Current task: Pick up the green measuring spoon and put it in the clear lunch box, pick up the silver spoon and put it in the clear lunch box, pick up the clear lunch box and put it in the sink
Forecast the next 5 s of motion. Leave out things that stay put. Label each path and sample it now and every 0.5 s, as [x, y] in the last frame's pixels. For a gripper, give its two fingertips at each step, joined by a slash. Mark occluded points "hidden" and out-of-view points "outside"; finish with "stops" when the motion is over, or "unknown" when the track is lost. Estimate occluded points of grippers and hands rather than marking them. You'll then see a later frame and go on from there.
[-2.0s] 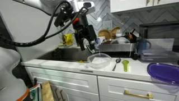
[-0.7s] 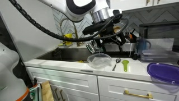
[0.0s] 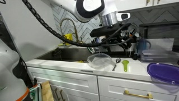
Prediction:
green measuring spoon: [125, 65] [125, 65] [125, 65] [125, 65] [125, 65] [126, 65] [127, 65] [129, 64] [119, 61] [109, 56] [103, 55]
gripper: [126, 55]/[111, 55] [129, 60]/[115, 58] [132, 64]/[118, 61] [132, 64]/[118, 62] [130, 65]/[120, 63] [131, 66]/[122, 64] [129, 66]/[126, 66] [133, 66]/[129, 65] [123, 62]/[120, 61] [109, 57]/[107, 56] [107, 56]/[105, 55]

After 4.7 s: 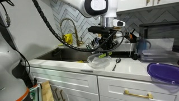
green measuring spoon: [106, 55] [102, 55] [99, 55] [98, 57] [98, 59] stops
gripper: [107, 56]/[105, 55] [107, 56]/[104, 55] [100, 56]/[98, 55] [100, 59]/[99, 58] [100, 60]/[98, 59] [101, 60]/[97, 58] [105, 52]/[96, 50] [107, 50]/[98, 49] [119, 52]/[106, 52] [126, 59]/[113, 58] [128, 61]/[115, 60]

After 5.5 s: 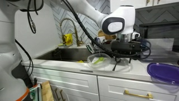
green measuring spoon: [99, 60] [99, 60] [99, 60] [99, 60] [99, 60] [99, 60] [99, 60] [99, 60] [100, 60] [101, 60] [103, 61]
silver spoon: [117, 64] [117, 64] [119, 64] [123, 64] [123, 63] [115, 58] [102, 52] [100, 52] [100, 54] [101, 57] [102, 58]
clear lunch box: [99, 61] [99, 61] [99, 61] [99, 61] [99, 61] [99, 61] [99, 61] [99, 61] [100, 60] [101, 60] [103, 61]
gripper: [129, 62]/[116, 61] [129, 65]/[116, 63] [127, 66]/[118, 64] [125, 65]/[123, 65] [125, 64]/[124, 64] [120, 57]/[119, 56] [102, 53]/[102, 53] [102, 53]/[101, 53] [101, 54]/[101, 54] [102, 58]/[102, 58] [103, 59]/[103, 59]

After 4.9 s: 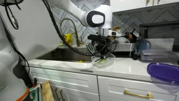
green measuring spoon: [103, 61] [104, 61] [103, 61] [102, 61] [102, 61] [102, 61] [102, 61] [101, 61] [100, 60] [96, 59] [93, 58]
silver spoon: [102, 58] [103, 58] [104, 60] [105, 61] [105, 61] [105, 61] [105, 61] [104, 61] [102, 60] [98, 60] [95, 58]
clear lunch box: [103, 61] [104, 61] [104, 61] [105, 60] [105, 60] [105, 60] [105, 60] [104, 60] [103, 59] [99, 59] [95, 57]
gripper: [102, 59]/[102, 59] [104, 59]/[103, 58] [106, 59]/[104, 58] [110, 55]/[103, 53] [112, 54]/[102, 52] [119, 56]/[107, 55] [121, 59]/[110, 57] [117, 62]/[113, 61] [113, 63]/[113, 63] [110, 60]/[109, 60] [107, 58]/[106, 58]

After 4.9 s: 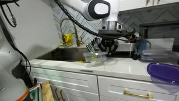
green measuring spoon: [93, 58] [94, 58] [93, 58] [80, 54] [67, 50] [64, 49] [65, 47] [66, 48] [67, 48] [67, 49] [69, 52]
silver spoon: [95, 58] [95, 59] [95, 58] [82, 55] [68, 50] [65, 49] [66, 48] [67, 48] [68, 49] [69, 50] [70, 52]
clear lunch box: [95, 57] [96, 57] [95, 57] [82, 53] [67, 48] [64, 47] [65, 46] [66, 47] [67, 47] [68, 48] [69, 50]
gripper: [107, 58]/[106, 58] [107, 59]/[106, 59] [107, 59]/[106, 58] [94, 56]/[94, 56] [78, 50]/[77, 50] [75, 49]/[74, 49] [75, 47]/[75, 47] [75, 48]/[74, 48] [75, 48]/[74, 47] [75, 50]/[74, 50] [75, 53]/[75, 52]

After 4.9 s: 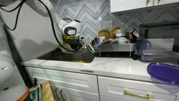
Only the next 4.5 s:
green measuring spoon: [68, 51] [72, 55] [74, 56] hidden hidden hidden hidden hidden [79, 62] [79, 62]
silver spoon: [69, 51] [73, 55] [75, 56] hidden hidden hidden hidden hidden hidden hidden
clear lunch box: [69, 50] [72, 53] [74, 55] [76, 57] [78, 59] [79, 61] stops
gripper: [75, 52]/[74, 52] [79, 56]/[79, 56] [81, 57]/[80, 57] [82, 60]/[81, 59] [83, 62]/[82, 61] [83, 63]/[82, 63] [83, 63]/[82, 63] [83, 62]/[79, 60] [81, 57]/[76, 56] [79, 52]/[73, 52]

